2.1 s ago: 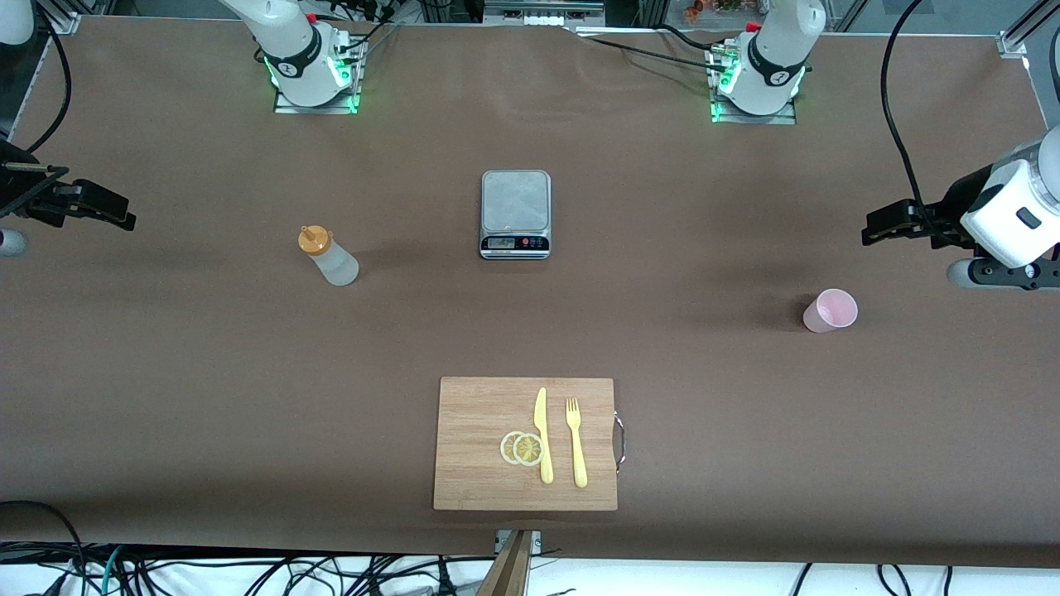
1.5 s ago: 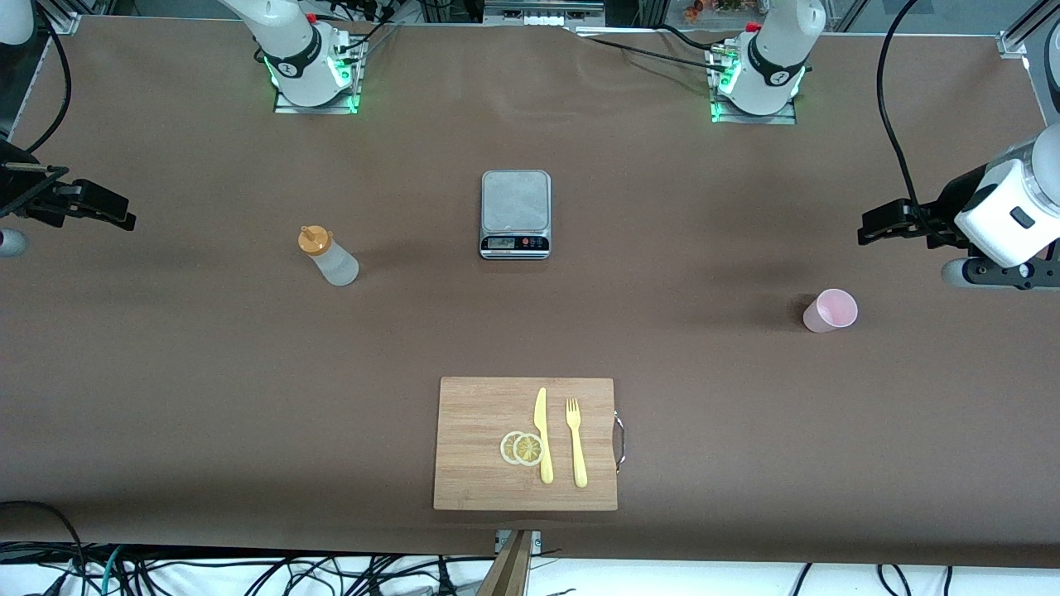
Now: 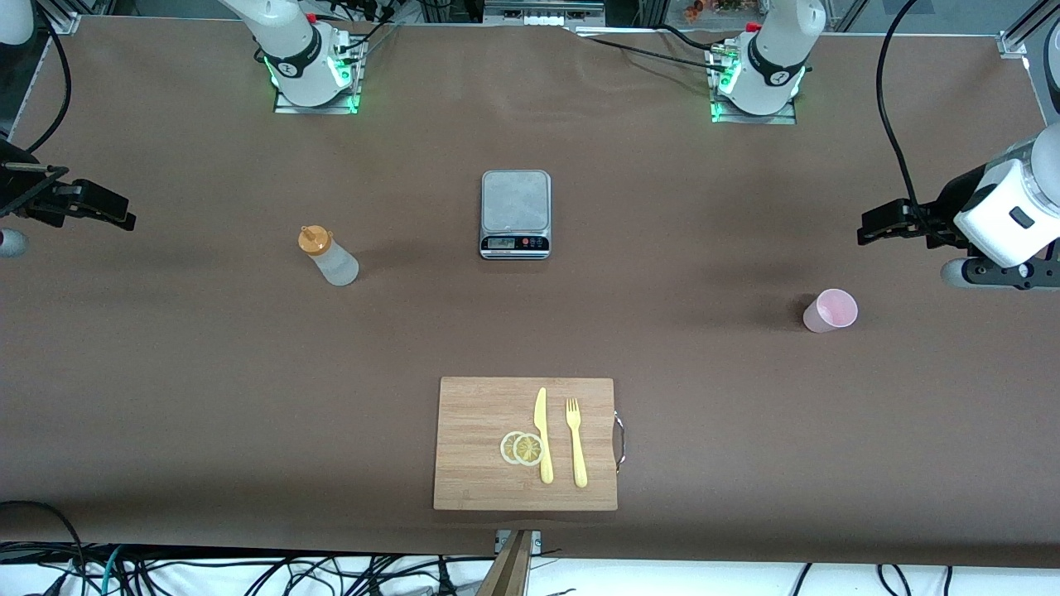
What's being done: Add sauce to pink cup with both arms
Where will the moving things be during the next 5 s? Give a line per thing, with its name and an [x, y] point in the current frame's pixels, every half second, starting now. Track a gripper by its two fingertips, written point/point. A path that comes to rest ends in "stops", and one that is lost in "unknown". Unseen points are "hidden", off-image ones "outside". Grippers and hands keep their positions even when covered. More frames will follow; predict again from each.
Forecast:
pink cup: [830, 311] [830, 311] [830, 311] [830, 311] [830, 311] [830, 311] [830, 311] [804, 310] [729, 308] [594, 243] [537, 197]
robot's left gripper: [862, 237]/[925, 240] [863, 239]/[926, 241] [872, 274]/[929, 273] [865, 326]/[918, 332] [852, 326]/[898, 332] [838, 316]/[880, 321] [841, 311]/[867, 314] [853, 315]/[854, 315] [751, 310]/[753, 310] [607, 239]/[608, 239] [547, 190]/[548, 190]

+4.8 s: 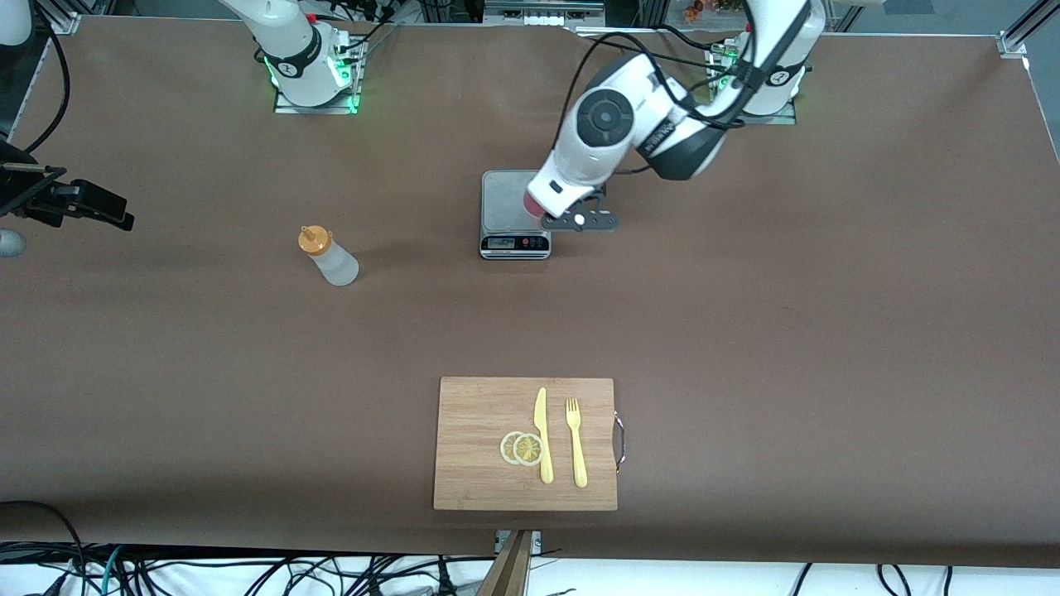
pink cup: [543, 202] [524, 187] hidden hidden [520, 190] stops
robot's left gripper: [560, 200]/[561, 200] [538, 184]/[539, 184] [533, 184]/[538, 184] [513, 194]/[550, 191] [577, 226]/[632, 222] [762, 270]/[822, 266] [884, 245]/[946, 246] [890, 235]/[953, 238] stops
robot's right gripper: [63, 221]/[128, 224] [63, 221]/[128, 224] [63, 221]/[128, 224] [63, 221]/[128, 224] [82, 226]/[145, 225] [165, 275]/[201, 239] [235, 294]/[240, 249] [290, 282]/[285, 238] [307, 272]/[301, 231] [331, 267]/[323, 226] [339, 262]/[330, 227]

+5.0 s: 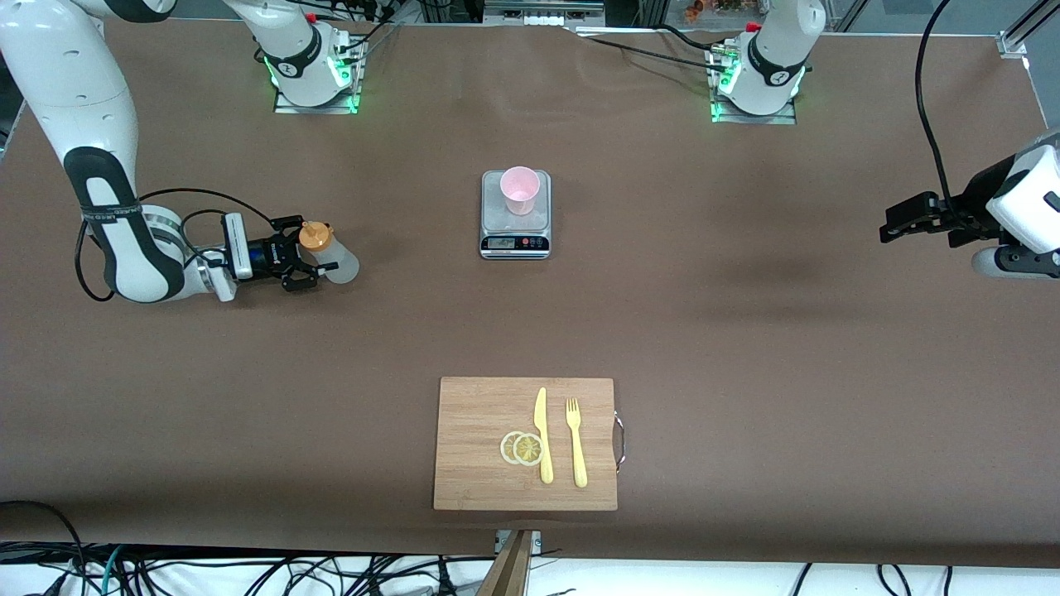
sauce bottle with orange cap: [330, 253] [331, 253] [328, 260] [334, 259] [353, 250] [383, 237] hidden [439, 195] [450, 193] [458, 193] [459, 194]
robot's right gripper: [338, 263]/[329, 227] [342, 257]/[337, 238] [340, 263]/[335, 247] [345, 263]/[339, 248] [361, 259]/[355, 242] [395, 242]/[389, 225] [422, 223]/[419, 206] [441, 209]/[439, 191] stops

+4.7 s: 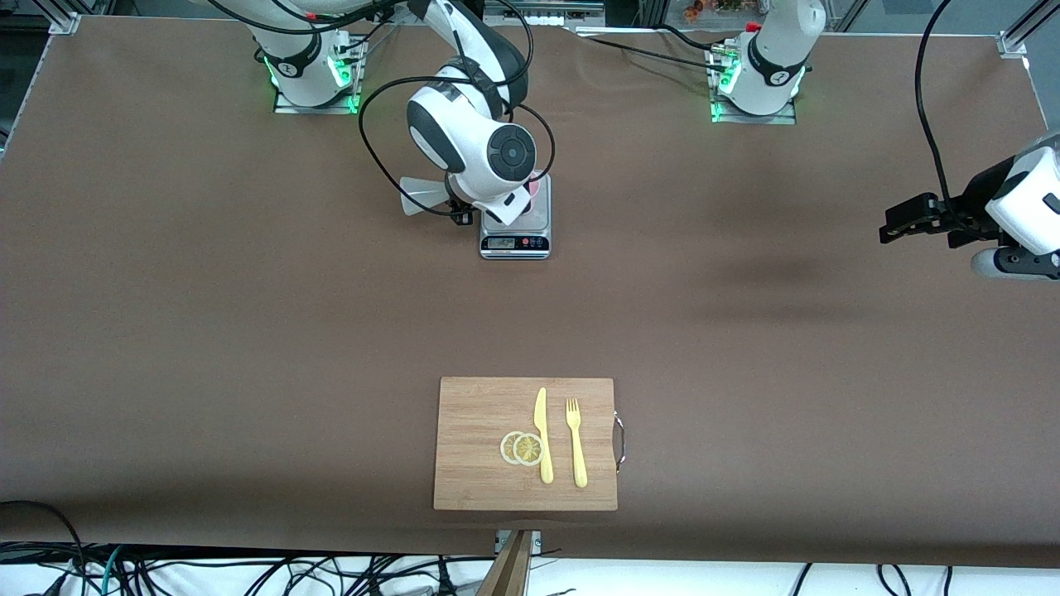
sauce bottle with orange cap: [459, 194] [459, 194] [459, 195] [456, 200] [452, 205] [442, 224] [399, 247] [342, 262] [338, 266] stops
robot's right gripper: [450, 202]/[448, 185] [445, 204]/[443, 188] [449, 204]/[447, 188] [450, 207]/[448, 190] [454, 214]/[452, 197] [453, 235]/[450, 218] [408, 260]/[402, 243] [352, 266]/[346, 250] stops

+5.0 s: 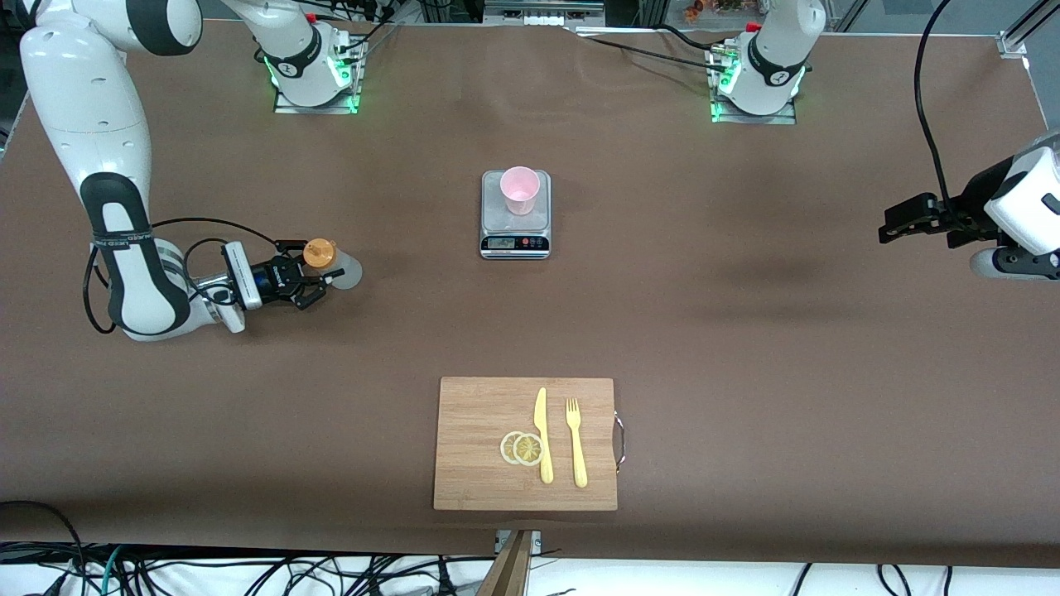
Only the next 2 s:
robot's right gripper: [344, 268]/[337, 249] [299, 285]/[281, 243] [210, 297]/[213, 247] [167, 299]/[209, 266] [150, 263]/[211, 255]

